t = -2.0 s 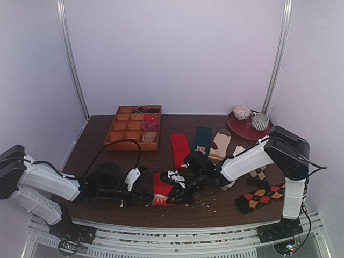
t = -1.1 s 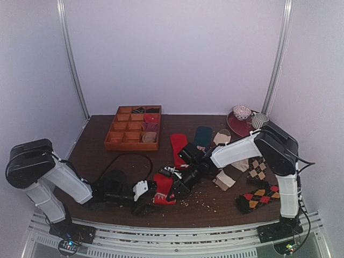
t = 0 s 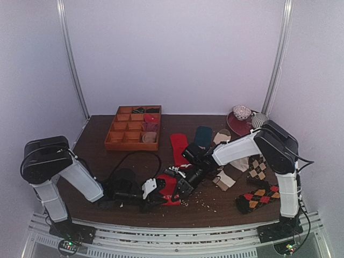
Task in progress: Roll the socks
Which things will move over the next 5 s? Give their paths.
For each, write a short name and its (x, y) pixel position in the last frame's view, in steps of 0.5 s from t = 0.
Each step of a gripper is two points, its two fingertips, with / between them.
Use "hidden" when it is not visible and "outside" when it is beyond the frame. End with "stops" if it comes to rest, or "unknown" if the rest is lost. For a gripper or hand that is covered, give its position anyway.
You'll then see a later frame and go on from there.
red sock: (169, 190) (165, 188) (164, 189) (163, 189) (159, 190) (154, 191) stops
left gripper: (167, 202)/(165, 197) (164, 200)/(164, 197) (163, 199)/(163, 197) (163, 199)/(163, 197) (160, 200)/(160, 198) (147, 205)/(149, 202) (139, 197)/(144, 189) (139, 196)/(144, 188) (152, 210)/(153, 205) (154, 206)/(153, 202) (152, 206)/(151, 201)
right gripper: (173, 201)/(177, 198) (180, 193)/(184, 184) (175, 203)/(176, 194) (172, 204)/(171, 197) (167, 202)/(166, 194) (161, 201)/(164, 198) stops

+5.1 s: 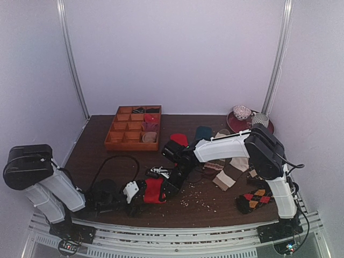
red sock: (154, 190) (155, 190) (158, 187) (159, 186) (158, 186) (156, 187) (154, 189) (155, 193) (157, 197) (158, 198) (160, 198)
left gripper: (152, 206)/(150, 202) (154, 204)/(153, 199) (158, 197)/(158, 193) (160, 194)/(160, 192) (160, 195)/(160, 192) (153, 198)/(154, 194) (136, 204)/(140, 199) (142, 206)/(146, 202) (149, 212)/(152, 207) (154, 211)/(155, 206) (160, 206)/(157, 200)
right gripper: (160, 200)/(164, 199) (160, 200)/(164, 199) (169, 197)/(172, 191) (169, 200)/(171, 192) (164, 200)/(165, 193) (162, 197)/(163, 193) (159, 197)/(162, 195) (159, 202)/(163, 200) (161, 206)/(165, 204) stops

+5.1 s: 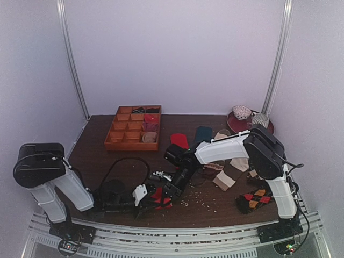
left gripper: (160, 205)/(157, 199) (163, 201)/(162, 198) (163, 200)/(162, 198) (160, 202)/(161, 199) (149, 208)/(152, 204) (153, 211)/(154, 207) (157, 209)/(157, 205) (160, 206)/(158, 202) (161, 205)/(161, 202) stops
right gripper: (162, 206)/(167, 204) (173, 202)/(177, 194) (169, 205)/(168, 198) (165, 204)/(165, 198) (163, 204)/(165, 201) (164, 205)/(167, 204) (165, 206)/(169, 205) (168, 206)/(171, 203) (175, 200)/(178, 189) (172, 207)/(173, 200) (169, 206)/(170, 201)

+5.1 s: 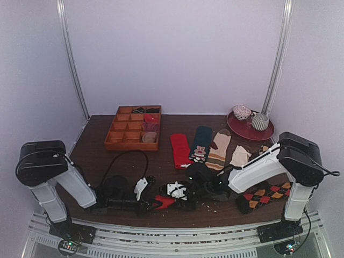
red sock: (164, 202) (162, 202) (161, 202) (161, 203) (161, 201) (160, 200) (159, 200) (158, 200) (159, 199) (148, 169) (133, 134)
left gripper: (162, 205)/(162, 202) (156, 216)/(160, 212) (152, 210)/(158, 205) (159, 214)/(160, 210) (157, 212)/(162, 206) (154, 208)/(162, 201) (156, 207)/(161, 200) (160, 204)/(161, 200) (161, 202)/(161, 199) (149, 172)/(149, 169) (134, 137)/(135, 134)
right gripper: (168, 206)/(170, 201) (166, 205)/(169, 202) (166, 205)/(168, 202) (166, 205)/(168, 202) (165, 205)/(168, 201) (164, 205)/(167, 201) (162, 204)/(165, 200) (162, 204)/(165, 200) (164, 202)/(166, 195) (179, 180)/(183, 174) (188, 170)/(191, 166)

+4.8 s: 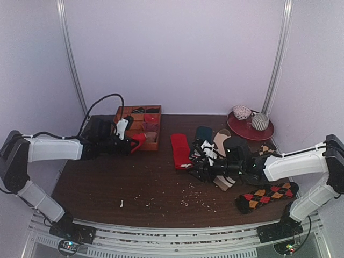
red sock: (137, 142) (125, 120) (133, 133) (133, 134) (132, 136) (131, 137) stops
left gripper: (138, 145)/(139, 141) (127, 124)/(127, 121) (133, 136)/(134, 131) (133, 138)/(134, 133) (132, 139)/(133, 135) (131, 140)/(133, 137) (131, 142)/(133, 139) (132, 142)/(134, 139) (132, 142)/(134, 139) (131, 140)/(134, 137) (128, 134)/(131, 131)
right gripper: (187, 171)/(190, 167) (190, 168)/(193, 166) (190, 170)/(195, 166) (191, 172)/(195, 168) (191, 173)/(196, 169) stops

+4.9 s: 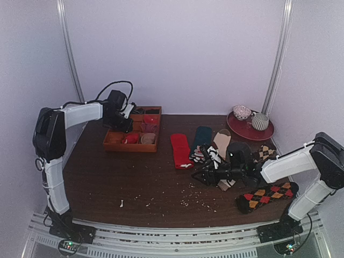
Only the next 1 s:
left gripper: (128, 132)/(132, 130) (127, 138)/(131, 136) (126, 142)/(129, 140)

